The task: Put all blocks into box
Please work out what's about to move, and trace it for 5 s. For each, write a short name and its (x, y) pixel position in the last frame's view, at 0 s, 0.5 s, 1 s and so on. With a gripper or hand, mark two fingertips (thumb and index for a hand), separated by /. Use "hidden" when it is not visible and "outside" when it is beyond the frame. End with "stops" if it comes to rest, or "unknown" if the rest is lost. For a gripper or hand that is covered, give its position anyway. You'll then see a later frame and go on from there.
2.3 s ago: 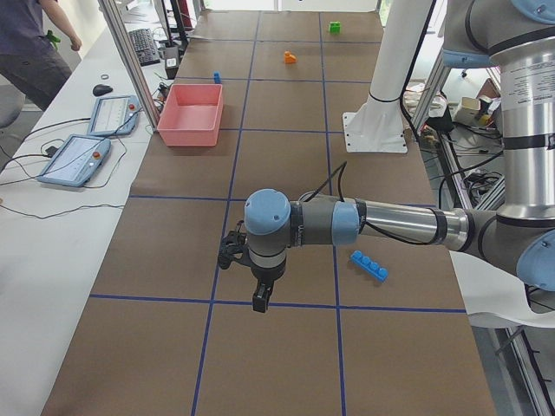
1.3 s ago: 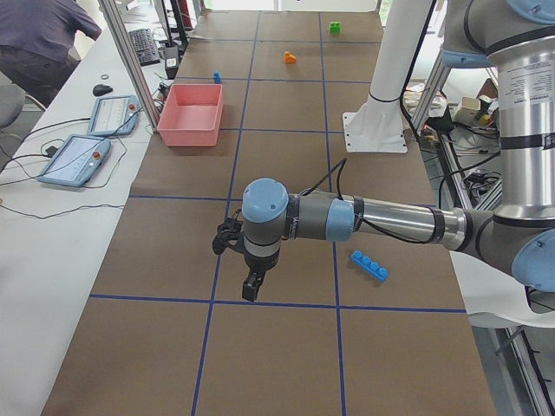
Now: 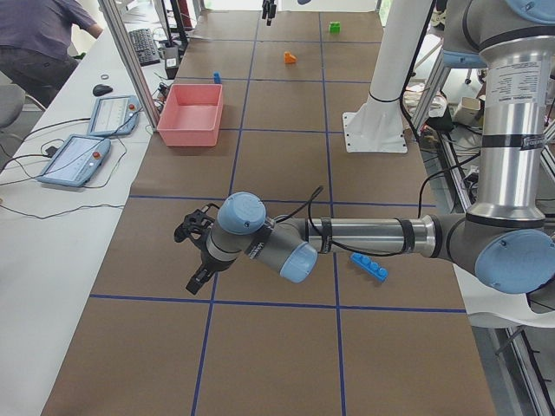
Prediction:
orange block: (290, 58) (290, 58) (290, 58) (290, 58) (290, 58) (289, 57) (279, 59) (252, 65) (225, 71) (206, 81) (198, 92)
hand on the right: outside outside outside outside outside (48, 106)/(47, 116) (57, 147)/(53, 157) (61, 106)/(62, 116) (66, 66)/(70, 75) (59, 51)/(64, 60) (50, 54)/(52, 62)
robot's right gripper: (269, 26)/(265, 20) (282, 44)/(280, 36) (287, 56)/(285, 47) (288, 60)/(286, 52) (288, 61)/(286, 54) (289, 62)/(287, 55) (283, 58)/(282, 55) (257, 55)/(257, 53) (223, 68)/(224, 65) (200, 84)/(201, 80) (193, 94)/(195, 89)

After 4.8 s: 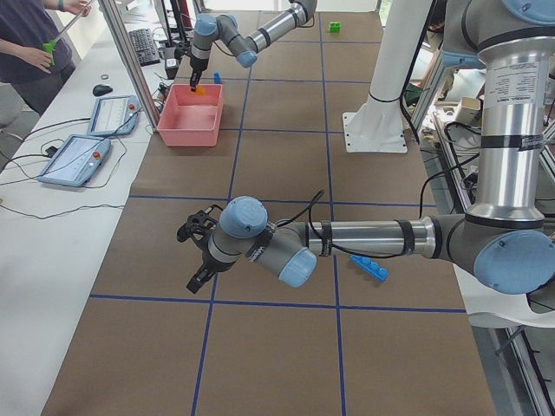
orange block: (198, 89) (199, 96) (200, 103) (200, 109) stops
purple block: hidden hidden hidden hidden hidden (256, 232) (257, 232) (257, 232) (248, 208) (233, 173) (219, 141)
hand on the right: (50, 55)/(53, 63) (49, 52)/(51, 59) (48, 48)/(50, 55) (49, 44)/(49, 51) (54, 41)/(54, 47) (59, 38)/(59, 43) (57, 39)/(56, 45) (55, 42)/(52, 48) (54, 39)/(53, 46) (55, 34)/(55, 42) (56, 30)/(57, 38)
robot's left gripper: (196, 286)/(218, 263) (198, 284)/(220, 260) (207, 256)/(231, 239) (224, 236)/(249, 227) (239, 230)/(264, 225) (248, 228)/(271, 223) (246, 228)/(268, 224) (248, 226)/(264, 223) (252, 218)/(260, 215) (248, 189)/(253, 182) (222, 142)/(223, 134)
robot's right gripper: (194, 92)/(196, 87) (192, 97)/(197, 87) (198, 89)/(203, 77) (221, 63)/(224, 52) (244, 38)/(244, 28) (251, 31)/(249, 21) stops

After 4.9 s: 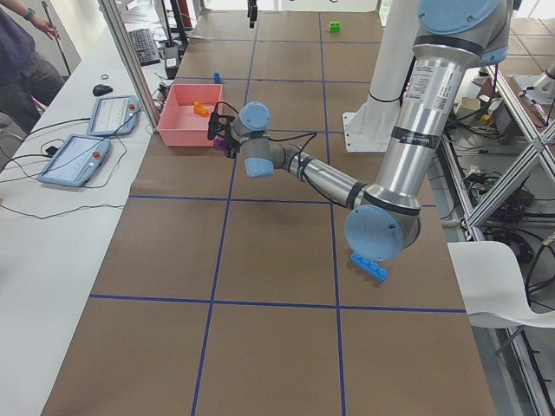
purple block: (220, 143) (210, 126) (200, 109) hidden hidden hidden hidden hidden hidden hidden hidden
small blue block: (217, 78) (217, 78) (217, 78) hidden hidden hidden (217, 78) (217, 78) (217, 78) (217, 78) (207, 70)
hand on the right: (55, 30)/(56, 38) (62, 26)/(63, 34) (68, 23)/(69, 29) outside outside outside (27, 67)/(30, 74) stops
robot's left gripper: (225, 149)/(227, 140) (208, 116)/(207, 109) (206, 113)/(205, 107) (201, 110)/(200, 103) (196, 119)/(195, 113) (203, 125)/(202, 111) (211, 136)/(215, 120) (214, 138)/(218, 123) stops
robot's right gripper: (252, 29)/(250, 19) (251, 32)/(249, 22) (243, 40)/(241, 30) (236, 45)/(234, 35) (235, 46)/(234, 36) (231, 50)/(230, 40) (221, 62)/(221, 52) (215, 76)/(215, 67) (217, 82)/(217, 72) (217, 81)/(217, 77) (207, 72)/(208, 69)

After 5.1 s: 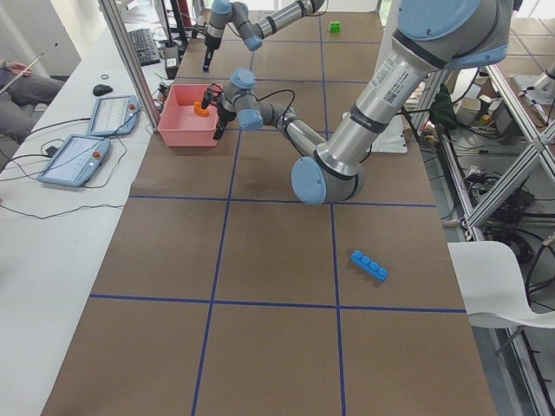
small blue block: (206, 68) (208, 80) (211, 91) (213, 103) stops
robot's left gripper: (215, 140)/(221, 124) (216, 156)/(227, 141) (217, 158)/(228, 143) (218, 159)/(229, 144) (229, 171)/(239, 155) (254, 188)/(264, 171) (291, 218)/(301, 200) (329, 248)/(340, 230) (348, 269)/(359, 251) (362, 261)/(372, 244) (366, 261)/(375, 246)
robot's right gripper: (205, 70)/(206, 67) (194, 72)/(196, 70) (195, 85)/(198, 81) (202, 81)/(208, 71) (212, 66)/(216, 55) (231, 48)/(232, 38) (242, 35)/(243, 26) (251, 27)/(251, 18) (254, 25)/(254, 16) stops

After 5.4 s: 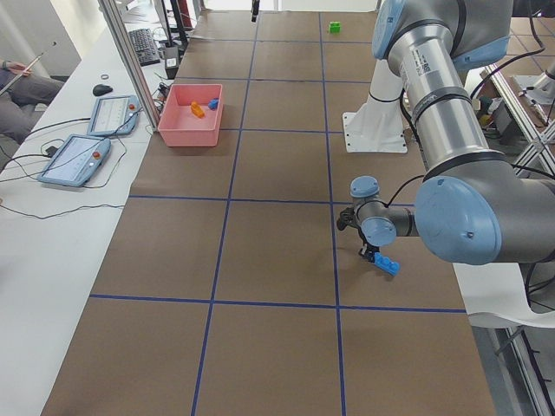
long blue block: (381, 261) (357, 226) (327, 190) (286, 153) (253, 119) (232, 111) (214, 110) (195, 108) (199, 109) (205, 110) (205, 122)
robot's left gripper: (371, 261)/(376, 254) (362, 238)/(365, 231) (316, 190)/(319, 182) (279, 154)/(282, 146) (248, 121)/(250, 112) (221, 101)/(223, 94) (197, 102)/(198, 95) (191, 109)/(192, 104) (194, 115)/(194, 111) (200, 112)/(201, 107) (204, 112)/(206, 104)

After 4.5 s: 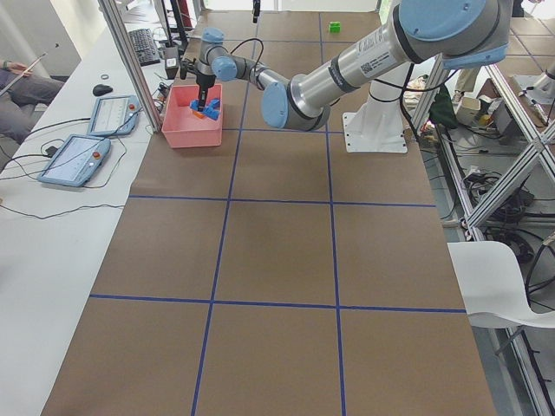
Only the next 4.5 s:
long blue block: (205, 110) (205, 122) stops
robot's left gripper: (200, 112)/(201, 107) (204, 113)/(206, 104) (205, 111)/(208, 99) (210, 113)/(217, 100) (212, 132)/(224, 118) (214, 159)/(231, 145) (217, 165)/(234, 151) (216, 162)/(234, 148) (217, 158)/(235, 144) (217, 155)/(235, 142)
robot's right gripper: (255, 24)/(255, 15) (255, 24)/(255, 15) (257, 24)/(256, 15) (265, 12)/(264, 3) (282, 1)/outside (305, 2)/outside (323, 10)/(318, 3) (332, 18)/(328, 11) (335, 21)/(332, 13) (333, 24)/(331, 18)

